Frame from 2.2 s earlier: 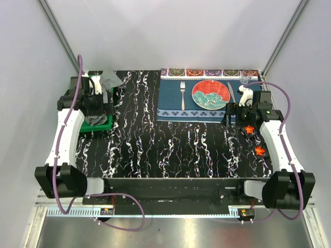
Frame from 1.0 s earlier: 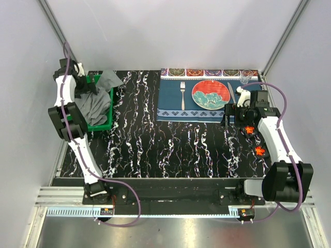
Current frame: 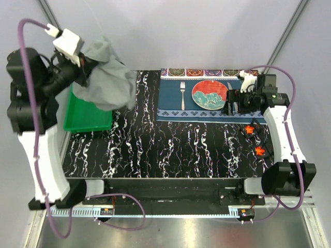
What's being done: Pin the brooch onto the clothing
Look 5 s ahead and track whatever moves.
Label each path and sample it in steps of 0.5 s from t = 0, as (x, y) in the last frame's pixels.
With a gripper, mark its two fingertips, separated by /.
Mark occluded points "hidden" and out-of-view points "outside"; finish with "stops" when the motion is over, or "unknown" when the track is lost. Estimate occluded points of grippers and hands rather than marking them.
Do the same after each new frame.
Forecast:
grey button-up shirt: (107, 80) (129, 122) (141, 154) (141, 154) (141, 153) (141, 151) (145, 144) (150, 137) (145, 145) (142, 151) (142, 151)
robot's left gripper: (97, 60)/(97, 60) (126, 111)/(127, 113) (117, 124)/(122, 140) (111, 105)/(120, 113) (105, 104)/(115, 111) (112, 113)/(120, 125) (131, 135)/(131, 154) (129, 82)/(141, 102) (52, 66)/(75, 67) (123, 94)/(135, 107) (150, 125)/(155, 139)
robot's right gripper: (222, 112)/(237, 110) (221, 109)/(234, 106) (218, 117)/(231, 114) (185, 146)/(191, 136) (173, 163)/(177, 152) (185, 121)/(185, 121) (197, 79)/(197, 79) (179, 72)/(179, 72) (110, 107)/(112, 104) (173, 98)/(180, 96) (180, 127)/(187, 126)

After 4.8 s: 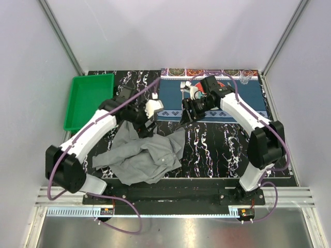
grey button-up shirt: (142, 151) (142, 151) (138, 150) (132, 147) (127, 144) (127, 140) (134, 134) (151, 134) (155, 134) stops
robot's left gripper: (147, 122)/(153, 135) (151, 132)/(154, 144) (142, 139)/(142, 141) (124, 110)/(124, 110) (100, 104)/(100, 104) (97, 98)/(97, 98) (105, 88)/(105, 88) (110, 154)/(110, 154) (106, 120)/(113, 135) (127, 147)/(127, 148) (121, 141)/(122, 151)
robot's right gripper: (180, 125)/(187, 123) (177, 129)/(184, 128) (176, 136)/(176, 136) (196, 121)/(196, 121) (167, 133)/(177, 125) (160, 145)/(166, 136) (198, 128)/(198, 128) (209, 122)/(209, 122) (205, 129)/(205, 129) (190, 122)/(198, 117) (163, 108)/(171, 104)

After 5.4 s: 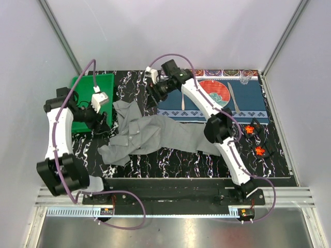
grey button-up shirt: (156, 135) (156, 136) (160, 133) (165, 132) (167, 132) (165, 112) (163, 91) (156, 97) (156, 124) (162, 133) (164, 137)
robot's left gripper: (105, 121)/(111, 129) (106, 120)/(113, 127) (105, 119)/(113, 127) (115, 128)/(121, 139) (124, 134)/(128, 143) (122, 121)/(122, 121) (100, 82)/(100, 82) (54, 78)/(54, 78) (98, 70)/(98, 70) (91, 96)/(106, 107) (106, 144)/(114, 157)
robot's right gripper: (146, 109)/(152, 104) (143, 125)/(146, 122) (151, 120)/(151, 120) (169, 113)/(169, 113) (174, 118)/(174, 118) (176, 100)/(176, 100) (186, 48)/(186, 48) (204, 28)/(204, 28) (180, 60)/(182, 57) (185, 95)/(197, 84) (180, 122)/(188, 116)

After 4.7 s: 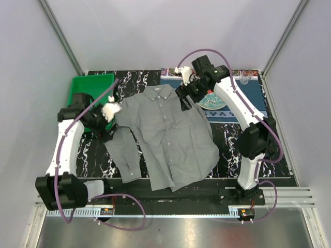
robot's left gripper: (103, 125)/(113, 138) (94, 138)/(107, 144) (96, 137)/(105, 140) (101, 137)/(106, 139) (107, 138)/(107, 138) (151, 124)/(153, 129) (119, 130)/(125, 144) (123, 157)/(125, 161) (82, 103)/(82, 103) (43, 127)/(55, 140) (109, 111)/(116, 128)
robot's right gripper: (183, 109)/(193, 101) (173, 116)/(181, 111) (170, 112)/(178, 107) (171, 112)/(179, 107) (173, 111)/(181, 106) (180, 111)/(189, 107) (188, 112)/(197, 108) (188, 112)/(197, 108) (188, 112)/(197, 108) (189, 112)/(197, 108) (195, 121)/(202, 117)

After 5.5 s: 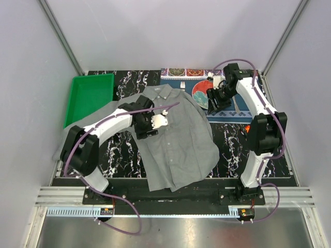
grey button-up shirt: (163, 135) (159, 136) (154, 136) (154, 136) (154, 136) (154, 136) (155, 135) (156, 135) stops
robot's left gripper: (143, 128)/(145, 138) (137, 130)/(139, 142) (118, 131)/(118, 144) (120, 126)/(120, 141) (120, 127)/(121, 142) (119, 131)/(120, 146) (119, 132)/(121, 146) (118, 133)/(119, 147) stops
robot's right gripper: (209, 114)/(215, 112) (210, 116)/(217, 115) (210, 122)/(216, 121) (200, 128)/(205, 127) (197, 132)/(203, 131) (198, 132)/(203, 132) (201, 126)/(201, 126) (201, 98)/(201, 98) (198, 107)/(207, 107) (205, 128)/(217, 130) (208, 135)/(208, 135)

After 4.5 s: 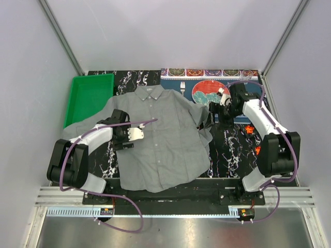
robot's left gripper: (117, 133)/(119, 147) (117, 133)/(119, 147) (117, 133)/(119, 147) (117, 133)/(119, 148) (119, 118)/(124, 134) (120, 123)/(124, 138) (120, 125)/(124, 140) (120, 125)/(124, 140) (120, 126)/(124, 142) (118, 130)/(122, 144) (118, 130)/(122, 144)
robot's right gripper: (205, 128)/(217, 130) (208, 135)/(208, 135) (241, 93)/(241, 93) (246, 103)/(258, 99) (249, 93)/(263, 88) (242, 110)/(252, 110) (246, 109)/(253, 108) (248, 103)/(252, 103) (249, 102)/(249, 102) (263, 91)/(263, 91) (264, 92)/(266, 91)

